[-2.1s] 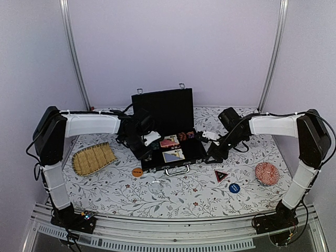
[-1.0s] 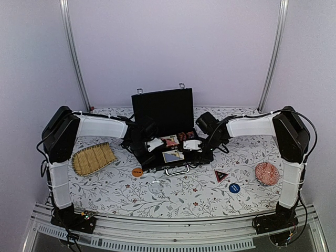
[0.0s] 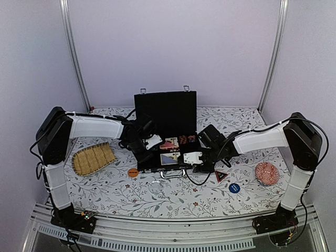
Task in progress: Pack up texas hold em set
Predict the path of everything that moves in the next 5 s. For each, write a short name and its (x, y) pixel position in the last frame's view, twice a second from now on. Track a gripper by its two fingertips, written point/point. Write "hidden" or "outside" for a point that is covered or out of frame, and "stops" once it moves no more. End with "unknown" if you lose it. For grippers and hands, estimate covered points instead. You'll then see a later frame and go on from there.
robot's left gripper: (147, 159)/(147, 159) (149, 167)/(149, 167) (153, 172)/(153, 172) (156, 158)/(159, 161) (148, 152)/(154, 158) (147, 168)/(147, 168) (151, 168)/(151, 168) (151, 171)/(151, 171) (150, 163)/(150, 163) (151, 164)/(151, 164) (147, 150)/(151, 155)
robot's right gripper: (195, 175)/(194, 166) (197, 175)/(196, 167) (201, 175)/(201, 166) (203, 176)/(202, 163) (211, 163)/(213, 150) (220, 169)/(225, 156) (220, 173)/(224, 161) (219, 173)/(224, 161) (219, 174)/(223, 162) (219, 174)/(223, 162) (218, 159)/(223, 147)

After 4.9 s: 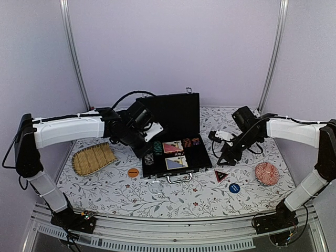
black and red triangular marker: (220, 175) (220, 175) (220, 175) (220, 175) (221, 175) (220, 170) (214, 164) (197, 157) (180, 150) (172, 147) (172, 146)
robot's left gripper: (149, 150)/(151, 153) (136, 162)/(145, 170) (137, 168)/(146, 175) (140, 170)/(149, 176) (140, 170)/(149, 176) (140, 169)/(149, 176) (139, 167)/(148, 174) (132, 162)/(142, 168) (130, 160)/(140, 166) stops
robot's right gripper: (218, 164)/(222, 152) (220, 151)/(226, 134) (219, 182)/(221, 168) (218, 183)/(220, 169) (218, 182)/(221, 170) (220, 181)/(223, 171) (214, 163)/(216, 152) (184, 149)/(186, 139) (174, 155)/(175, 145) (171, 154)/(173, 143) (171, 153)/(174, 139)

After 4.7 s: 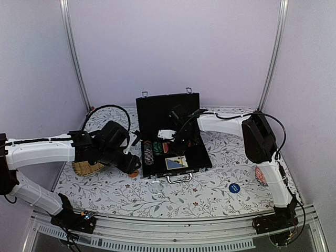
clear round dealer button: (155, 187) (155, 187) (155, 187) hidden hidden hidden (170, 178) (178, 165) (177, 161) (172, 154) (170, 154)
robot's left gripper: (130, 161)/(140, 166) (128, 164)/(140, 170) (146, 181)/(156, 189) (150, 182)/(161, 191) (151, 184)/(161, 193) (152, 185)/(161, 193) (168, 169)/(176, 178) (174, 158)/(182, 165) (171, 157)/(180, 163) (171, 154)/(180, 161) (158, 146)/(169, 152)
robot's right gripper: (171, 155)/(173, 142) (179, 146)/(182, 130) (214, 166)/(218, 152) (213, 159)/(217, 146) (213, 160)/(217, 146) (213, 161)/(217, 148) (213, 162)/(217, 148) (213, 162)/(217, 149) (213, 164)/(218, 151) stops

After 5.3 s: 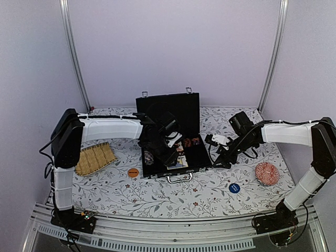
orange round button: (133, 173) (133, 173) (133, 173) (133, 173) (133, 173) (133, 173) (133, 173) (133, 173) (131, 174) (160, 159) (180, 153)
robot's left gripper: (165, 158)/(175, 164) (170, 157)/(182, 165) (167, 146)/(183, 157) (136, 161)/(147, 167) (129, 168)/(138, 172) (129, 169)/(139, 173) (128, 170)/(138, 174) (130, 172)/(140, 177) (131, 173)/(138, 176) (133, 158)/(141, 162) (163, 156)/(171, 160)

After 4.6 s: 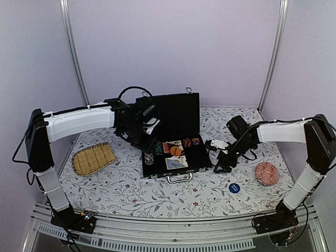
orange round button: (175, 151) (182, 154) (182, 154) (182, 154) (182, 154) (181, 153) (180, 152) (178, 151) (176, 148) (176, 149) (177, 155)
robot's left gripper: (147, 149)/(154, 152) (163, 155)/(172, 160) (166, 153)/(176, 157) (170, 153)/(179, 154) (171, 153)/(180, 153) (170, 158)/(178, 159) (170, 158)/(178, 159) (171, 158)/(179, 158) (162, 158)/(171, 159) (154, 150)/(162, 151) (152, 151)/(161, 152)
robot's right gripper: (215, 171)/(218, 159) (215, 171)/(218, 159) (199, 141)/(202, 135) (191, 152)/(194, 151) (187, 153)/(190, 153) (184, 154)/(187, 154) (181, 154)/(183, 154) (180, 152)/(180, 153) (179, 151)/(179, 151) (181, 145)/(181, 145) (182, 153)/(182, 153)

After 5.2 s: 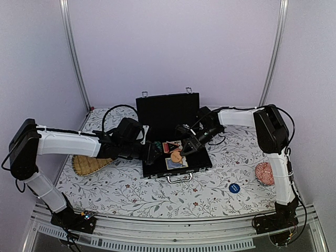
blue round button: (234, 188) (234, 188) (234, 188) (234, 188) (234, 188) (234, 188) (234, 188) (222, 169) (195, 152) (177, 145) (172, 144)
robot's left gripper: (151, 153)/(160, 154) (151, 153)/(160, 154) (150, 153)/(159, 154) (149, 153)/(159, 155) (148, 154)/(158, 156) (147, 155)/(158, 157) (147, 156)/(157, 158) (147, 156)/(157, 158) (144, 154)/(154, 156) (141, 156)/(151, 158) (141, 156)/(152, 158)
robot's right gripper: (181, 155)/(181, 155) (181, 157)/(183, 158) (191, 152)/(194, 148) (226, 189)/(228, 178) (231, 194)/(231, 181) (236, 196)/(237, 184) (236, 194)/(236, 185) (226, 179)/(227, 169) (195, 157)/(197, 149) (183, 154)/(184, 147) (178, 149)/(180, 142)

